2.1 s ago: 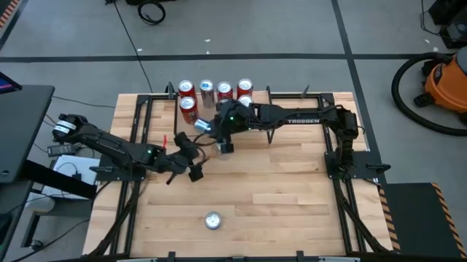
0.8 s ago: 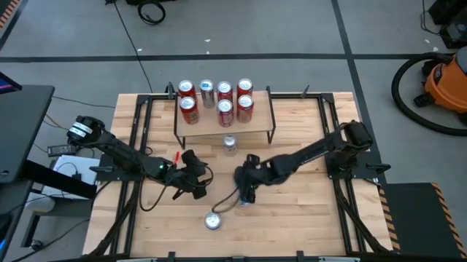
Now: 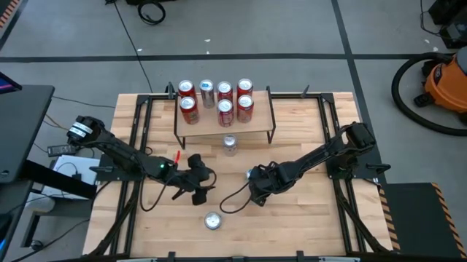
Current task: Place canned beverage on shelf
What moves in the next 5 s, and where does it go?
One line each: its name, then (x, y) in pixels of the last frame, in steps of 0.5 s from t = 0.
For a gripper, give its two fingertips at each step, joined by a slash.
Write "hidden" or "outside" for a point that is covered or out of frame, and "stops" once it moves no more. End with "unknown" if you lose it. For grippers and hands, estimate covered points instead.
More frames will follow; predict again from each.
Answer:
silver can with blue top sticker: (255, 180) (249, 183) (244, 186) (241, 187) (240, 186) (239, 184) stops
robot's left gripper: (213, 172)/(215, 187) (217, 177)/(217, 192) (225, 178)/(222, 194) (234, 166)/(230, 188) (238, 167)/(234, 189) (240, 167)/(237, 190) (239, 168)/(236, 191) (237, 168)/(235, 191) (238, 170)/(236, 192) (240, 171)/(238, 187) (240, 171)/(239, 185)
robot's right gripper: (255, 192)/(263, 179) (257, 193)/(261, 183) (247, 196)/(248, 184) (245, 200)/(243, 187) (241, 192)/(239, 179) (239, 190)/(239, 177) stops

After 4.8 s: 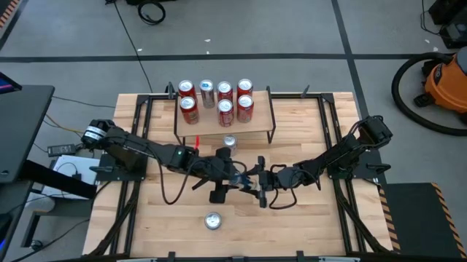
silver can with blue top sticker: (241, 181) (241, 180) (223, 164) (214, 140) (208, 123) (207, 118) (208, 119) (209, 120) (209, 119) (209, 116) (209, 115)
robot's left gripper: (240, 173)/(239, 186) (238, 170)/(237, 184) (222, 156)/(221, 170) (209, 130)/(210, 143) (204, 112)/(205, 124) (204, 108)/(205, 120) (205, 112)/(206, 123) (206, 109)/(207, 122) (207, 108)/(209, 121) (206, 104)/(208, 119) (207, 102)/(209, 117)
robot's right gripper: (239, 190)/(239, 176) (240, 190)/(240, 172) (250, 190)/(250, 171) (246, 193)/(246, 174) stops

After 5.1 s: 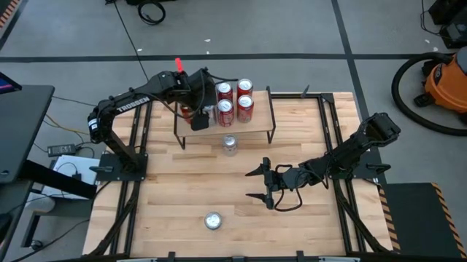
silver can: (230, 146) (230, 146) (230, 146) (230, 146) (230, 146) (230, 146) (229, 145) (227, 146) (226, 147) (226, 148) (227, 155)
robot's left gripper: (207, 101)/(209, 117) (206, 89)/(209, 108) (216, 123)/(215, 144) (214, 172)/(211, 191) (213, 170)/(212, 185) (214, 154)/(216, 168) (215, 145)/(218, 158) (218, 146)/(221, 159) (218, 149)/(221, 162) (218, 146)/(222, 158) (217, 156)/(219, 169)
robot's right gripper: (246, 195)/(245, 176) (246, 195)/(245, 176) (246, 195)/(246, 176) (243, 183)/(247, 166) (235, 171)/(242, 156) (232, 160)/(239, 146) (232, 155)/(238, 141) (231, 160)/(236, 145) (233, 162)/(237, 147) (230, 164)/(233, 149) (234, 179)/(233, 162)

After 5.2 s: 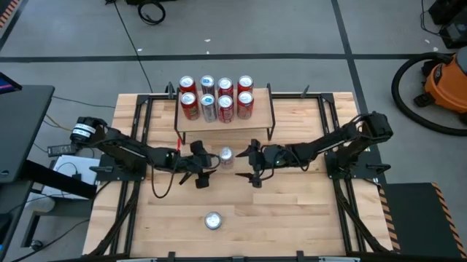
robot's left gripper: (214, 157)/(217, 170) (209, 152)/(212, 165) (209, 149)/(212, 163) (218, 148)/(221, 162) (222, 158)/(223, 171) (222, 158)/(224, 171) (220, 157)/(222, 170) (220, 155)/(223, 168) (219, 166)/(221, 179) (222, 163)/(223, 176) (219, 160)/(221, 173)
robot's right gripper: (236, 174)/(236, 157) (233, 170)/(232, 152) (238, 162)/(237, 145) (241, 164)/(238, 148) (237, 164)/(235, 148) (236, 166)/(233, 150) (237, 168)/(234, 152) (238, 166)/(235, 150) (239, 160)/(238, 144) (238, 162)/(237, 145) (241, 167)/(240, 150)

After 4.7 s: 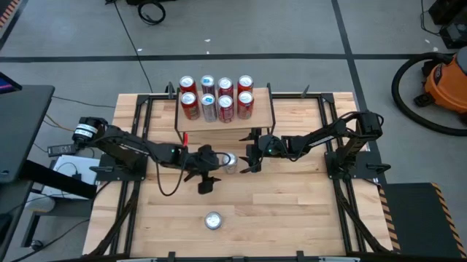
robot's left gripper: (220, 167)/(221, 180) (222, 159)/(223, 172) (222, 168)/(223, 182) (219, 160)/(220, 173) (222, 161)/(222, 174) (217, 166)/(217, 180) (217, 163)/(216, 176) (215, 158)/(213, 172) (215, 153)/(215, 166) (215, 154)/(214, 166) (212, 159)/(214, 171)
robot's right gripper: (239, 156)/(240, 140) (239, 172)/(238, 155) (238, 163)/(240, 147) (239, 168)/(241, 152) (238, 161)/(242, 145) (243, 161)/(246, 145) (244, 168)/(246, 152) (242, 164)/(245, 147) (233, 163)/(236, 146) (224, 167)/(226, 149) (222, 163)/(227, 146)

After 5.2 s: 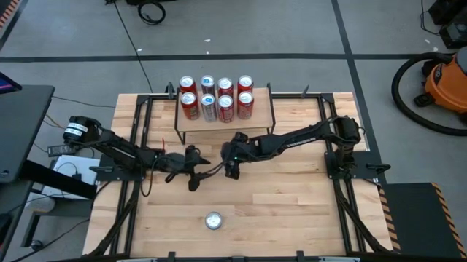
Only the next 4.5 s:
silver can: hidden hidden hidden hidden hidden hidden (250, 153) (254, 141) (258, 129) (262, 112)
robot's left gripper: (211, 163)/(213, 175) (210, 166)/(212, 177) (210, 165)/(211, 177) (212, 158)/(214, 170) (212, 150)/(215, 163) (213, 154)/(215, 166) (212, 157)/(214, 169) (213, 157)/(214, 170) (213, 158)/(213, 171) (211, 163)/(210, 175)
robot's right gripper: (223, 165)/(228, 149) (233, 171)/(230, 155) (241, 172)/(237, 157) (233, 168)/(237, 149) (236, 167)/(240, 152) (244, 169)/(243, 154) (251, 160)/(249, 145) (256, 145)/(255, 129) (258, 132)/(258, 116) (261, 117)/(262, 102)

